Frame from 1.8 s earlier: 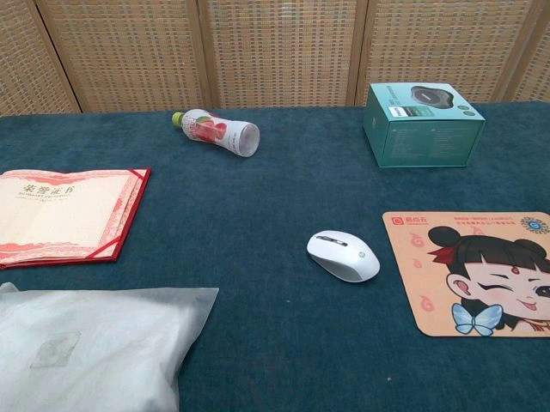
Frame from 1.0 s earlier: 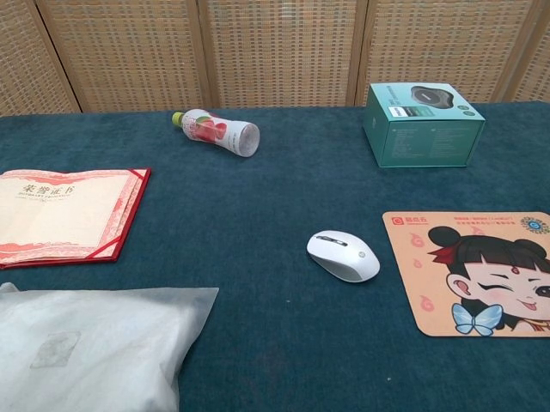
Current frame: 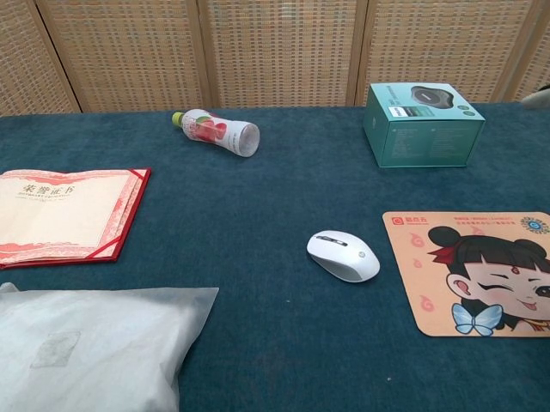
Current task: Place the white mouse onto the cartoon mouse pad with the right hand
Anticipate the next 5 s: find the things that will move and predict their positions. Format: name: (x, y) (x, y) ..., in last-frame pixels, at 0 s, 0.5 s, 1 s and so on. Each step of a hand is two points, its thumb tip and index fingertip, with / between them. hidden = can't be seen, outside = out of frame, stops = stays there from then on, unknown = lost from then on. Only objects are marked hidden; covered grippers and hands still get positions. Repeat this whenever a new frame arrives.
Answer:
right robot hand: (548, 210)/(523, 102) (423, 276)/(407, 175) (388, 276)/(388, 188) (355, 284)/(362, 197) (343, 285)/(351, 199) (332, 285)/(342, 201) (331, 283)/(340, 206) (337, 278)/(342, 215) (341, 275)/(348, 218) (348, 275)/(354, 227) (350, 276)/(356, 230)

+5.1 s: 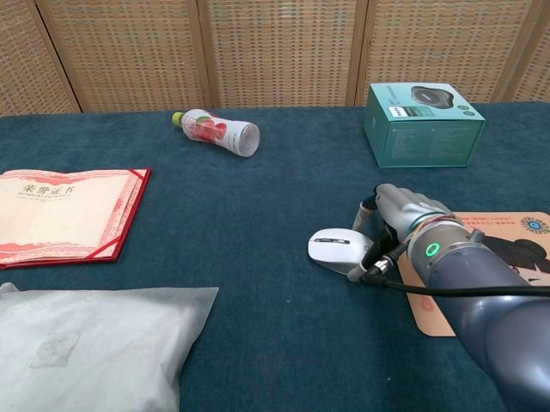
white computer mouse: (345, 252) (350, 242) (382, 225) (417, 212) (439, 203) (454, 195) (479, 193) (500, 196) (505, 201) (510, 219) (512, 237)
right robot hand: (350, 276)/(356, 230) (353, 264)/(360, 221) (381, 244)/(390, 202) (408, 226)/(422, 188) (426, 216)/(443, 179) (440, 208)/(460, 171) (462, 207)/(488, 170) (481, 210)/(511, 174) (484, 215)/(517, 179) (489, 232)/(522, 196) (497, 250)/(526, 209)

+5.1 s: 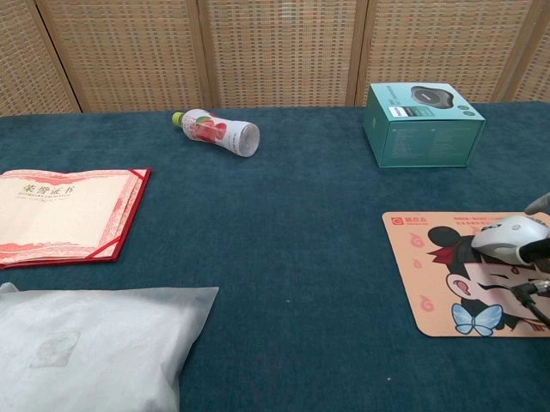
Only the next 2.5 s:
white computer mouse: (512, 239) (506, 261) stops
right robot hand: (498, 253)/(527, 211) (492, 249)/(528, 191) (497, 230)/(515, 167) (532, 181)/(548, 116) outside outside

